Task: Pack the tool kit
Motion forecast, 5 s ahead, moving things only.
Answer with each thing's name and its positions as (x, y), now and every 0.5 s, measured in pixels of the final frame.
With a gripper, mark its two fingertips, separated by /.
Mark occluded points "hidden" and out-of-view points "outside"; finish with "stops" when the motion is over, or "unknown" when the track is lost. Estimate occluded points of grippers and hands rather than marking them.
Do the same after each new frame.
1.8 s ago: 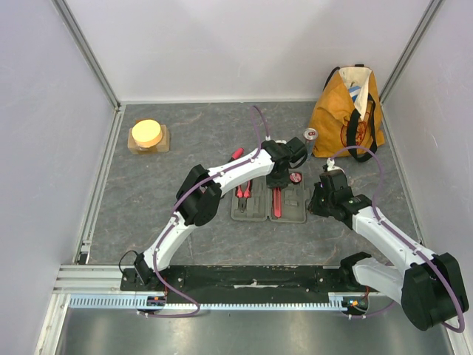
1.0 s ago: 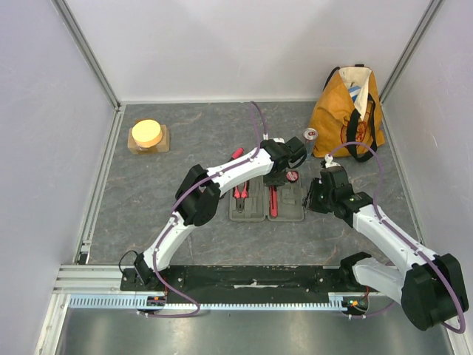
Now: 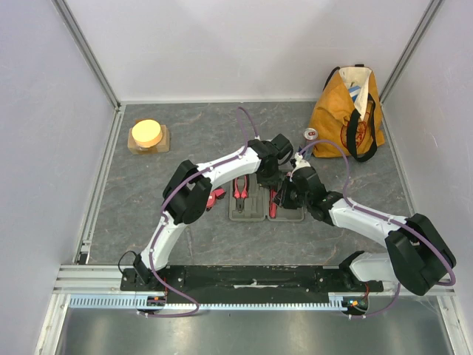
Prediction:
grey tool case: (266, 197) (265, 196) (264, 195) (263, 193) (261, 192) (258, 190) (264, 192) stops
red-handled pliers: (240, 193) (239, 192) (238, 192) (236, 191) (234, 190) (231, 188) (237, 189) stops
red utility knife: (273, 197) (271, 196) (271, 195) (268, 193) (266, 190) (264, 188) (270, 191) stops
red and black screwdriver: hidden (220, 177) (220, 177) (220, 177) (219, 175) (215, 173) (214, 172) (214, 172) (214, 172) (213, 170) (220, 167)
robot's left gripper: (271, 188)/(271, 188) (267, 179)/(267, 179) (255, 183)/(255, 183) (257, 185)/(257, 185) (258, 186)/(258, 186) (256, 189)/(256, 189) (252, 182)/(253, 181) (214, 165)/(221, 163) (202, 172)/(211, 172) (206, 174)/(214, 176) (211, 180)/(212, 180)
robot's right gripper: (273, 200)/(274, 200) (275, 197)/(276, 197) (273, 194)/(274, 194) (273, 193)/(273, 193) (269, 188)/(269, 188) (268, 188)/(268, 188) (275, 190)/(277, 190) (273, 178)/(283, 179) (271, 175)/(282, 176) (277, 173)/(289, 174) (278, 173)/(289, 175)

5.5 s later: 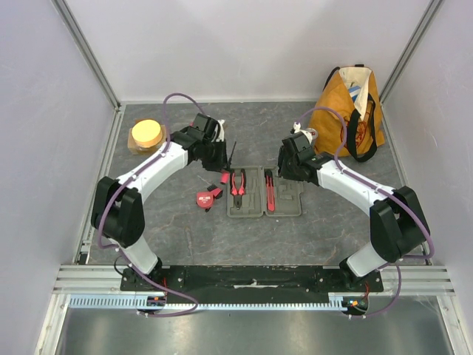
red and black screwdriver: (229, 163) (252, 187) (255, 190) stops
robot's left gripper: (228, 171)/(229, 171) (253, 197)/(255, 196) (256, 199)/(257, 199) (258, 198)/(260, 197) (253, 196)/(260, 193) (253, 198)/(254, 198) (254, 204)/(254, 204) (255, 204)/(255, 204) (255, 204)/(255, 204) (254, 204)/(254, 204) (250, 202)/(251, 201)
robot's right gripper: (277, 173)/(288, 175) (280, 178)/(291, 180) (281, 182)/(292, 184) (280, 183)/(291, 185) (280, 183)/(291, 185) (264, 174)/(268, 174) (256, 176)/(256, 176) (255, 174)/(255, 174) (257, 174)/(257, 174) stops

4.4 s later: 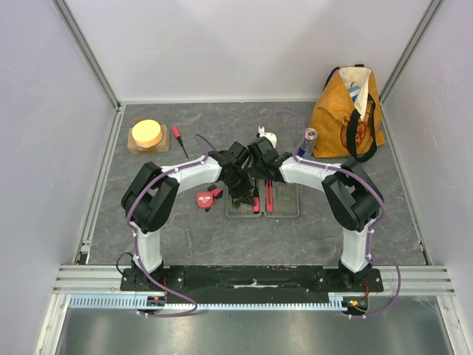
red and black screwdriver: (180, 142) (180, 142) (180, 142) (180, 142) (181, 142) (181, 141) (184, 143) (198, 145) (234, 165) (248, 184) (252, 190)
robot's left gripper: (254, 204)/(254, 204) (252, 203)/(252, 203) (239, 183)/(242, 180) (183, 154)/(189, 149) (178, 144)/(185, 142) (180, 140)/(182, 140) (182, 142)/(182, 142) (199, 144)/(199, 144) (238, 169)/(238, 169) (249, 190)/(249, 190) (253, 189)/(253, 189)
robot's right gripper: (257, 174)/(257, 174) (257, 173)/(257, 173) (257, 163)/(259, 163) (264, 163)/(271, 163) (283, 157)/(289, 158) (284, 158)/(290, 159) (283, 158)/(289, 159) (282, 157)/(288, 159) (279, 159)/(285, 160) (279, 162)/(285, 163) (280, 166)/(286, 167)

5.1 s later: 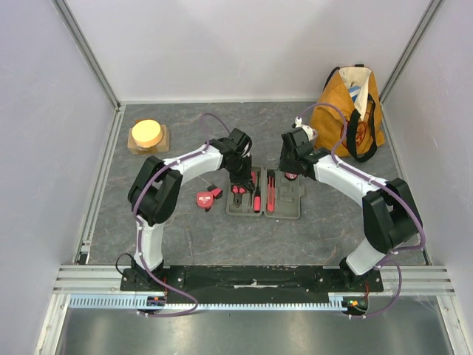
robot's left gripper: (253, 189)/(253, 189) (248, 187)/(254, 186) (244, 193)/(247, 192) (240, 204)/(241, 204) (240, 206)/(241, 206) (240, 206)/(241, 206) (241, 206)/(241, 206) (232, 190)/(236, 189) (194, 199)/(209, 195) (183, 214)/(199, 210) (184, 236)/(190, 234)
robot's right gripper: (280, 166)/(286, 168) (279, 166)/(286, 168) (258, 178)/(265, 179) (250, 189)/(254, 189) (252, 189)/(252, 189) (252, 187)/(252, 187) (251, 186)/(251, 186) (250, 184)/(258, 183) (245, 167)/(259, 167) (245, 173)/(261, 172) (247, 176)/(262, 176)

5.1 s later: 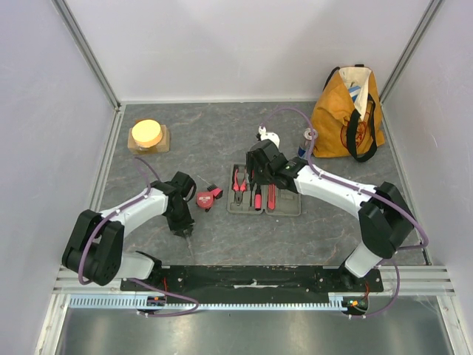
clear voltage tester pen: (189, 243) (211, 213) (257, 183) (277, 189) (279, 188) (280, 186) (279, 186) (276, 186) stops
robot's left gripper: (186, 235)/(190, 234) (203, 206)/(203, 206) (261, 173)/(261, 173) (280, 180)/(280, 180) (281, 178)/(281, 178) (283, 172)/(283, 172) (280, 174)/(281, 174) (274, 176)/(281, 175) (272, 177)/(274, 177) stops
robot's right gripper: (248, 177)/(263, 177) (264, 173)/(280, 174) (300, 166)/(316, 172) (303, 171)/(318, 177) (302, 176)/(318, 181) (301, 178)/(316, 183) (298, 179)/(313, 184) (293, 180)/(307, 184) (278, 186)/(282, 187) (274, 196)/(274, 196) (274, 198)/(274, 198)

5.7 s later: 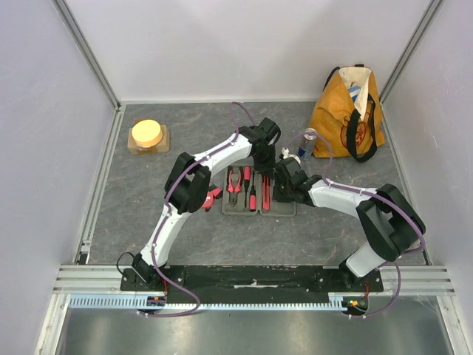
grey tool case: (259, 191) (259, 191) (259, 191) (259, 191) (259, 191) (260, 190) (271, 186) stops
red-handled pliers: (234, 187) (234, 187) (234, 187) (234, 187) (234, 187) (235, 187) (244, 188) (245, 188) (245, 189) hidden hidden
red utility knife: (266, 189) (266, 189) (266, 189) (266, 189) (266, 189) (267, 189) (275, 184) stops
black tape roll with red label: hidden hidden hidden hidden hidden (286, 171) (289, 163) stops
red and black screwdriver: (253, 190) (253, 190) (253, 190) (253, 190) (253, 190) (254, 190) (263, 187) stops
red and black screwdriver: (247, 186) (247, 186) (247, 186) (247, 186) (247, 186) (248, 186) (256, 185) stops
clear voltage tester pen: (274, 186) (274, 186) (274, 186) (274, 186) (274, 186) (275, 186) (282, 178) stops
red tape measure: (205, 200) (205, 200) (205, 200) (205, 200) (204, 200) (202, 204) (202, 204) (201, 205) (201, 206) (200, 208) (199, 209)
hex key set in red holder: (214, 191) (214, 191) (215, 191) (216, 190) (217, 189) (217, 189) (217, 189) (217, 192) (217, 195) (217, 200) (217, 202)
robot's left gripper: (274, 179)/(274, 179) (268, 164)/(276, 162) (209, 159)/(219, 156) (203, 193)/(211, 190) (202, 201)/(207, 200) (196, 186)/(203, 184) (207, 176)/(213, 174) (218, 175)/(222, 174) (216, 189)/(218, 189) (211, 198)/(214, 197) (211, 204)/(213, 203)
robot's right gripper: (274, 197)/(274, 197) (276, 166)/(279, 166) (274, 166)/(283, 166) (260, 181)/(268, 181) (237, 182)/(242, 181) (219, 199)/(219, 199) (233, 197)/(233, 197) (233, 199)/(233, 199) (233, 201)/(233, 201) (223, 212)/(223, 212) (227, 202)/(227, 202)

